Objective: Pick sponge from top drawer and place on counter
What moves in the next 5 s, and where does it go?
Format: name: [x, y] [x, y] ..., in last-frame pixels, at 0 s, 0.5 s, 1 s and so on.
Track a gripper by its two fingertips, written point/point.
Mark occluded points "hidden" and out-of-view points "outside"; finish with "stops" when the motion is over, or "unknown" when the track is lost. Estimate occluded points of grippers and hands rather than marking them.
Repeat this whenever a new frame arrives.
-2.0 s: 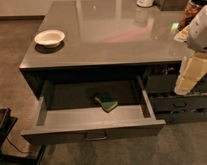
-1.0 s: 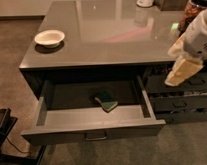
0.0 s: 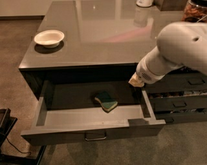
robot gripper: [131, 84]/[136, 77] [131, 83]/[136, 76] [129, 86]/[134, 79] [116, 94]/[123, 86] [105, 98]/[112, 91] [106, 99]/[113, 92] [105, 99]/[113, 92] [103, 102]/[112, 94] [96, 107]/[110, 95] [94, 110]/[108, 97] [96, 108]/[107, 98]

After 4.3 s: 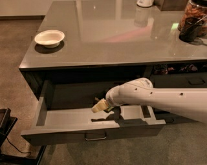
green and yellow sponge: [106, 102] [106, 102] [105, 102] [104, 102] [104, 102] [102, 101] [96, 93] [89, 80] [87, 74] [88, 73] [90, 60]
robot gripper: [93, 111]/[109, 96] [95, 109]/[107, 97] [97, 107]/[105, 99] [98, 106]/[104, 99] [98, 105]/[103, 99] [97, 105]/[101, 99] [92, 98]/[96, 92] [85, 86]/[88, 79] [83, 81]/[86, 73] [84, 80]/[87, 72] [86, 67]/[89, 60]

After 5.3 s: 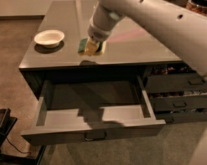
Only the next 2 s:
green and yellow sponge: [92, 47] [96, 44] [99, 44] [100, 46] [99, 46]
robot gripper: [88, 54]/[91, 47] [92, 51]/[95, 44] [94, 50]/[97, 44] [95, 51]/[98, 44] [94, 52]/[99, 44]

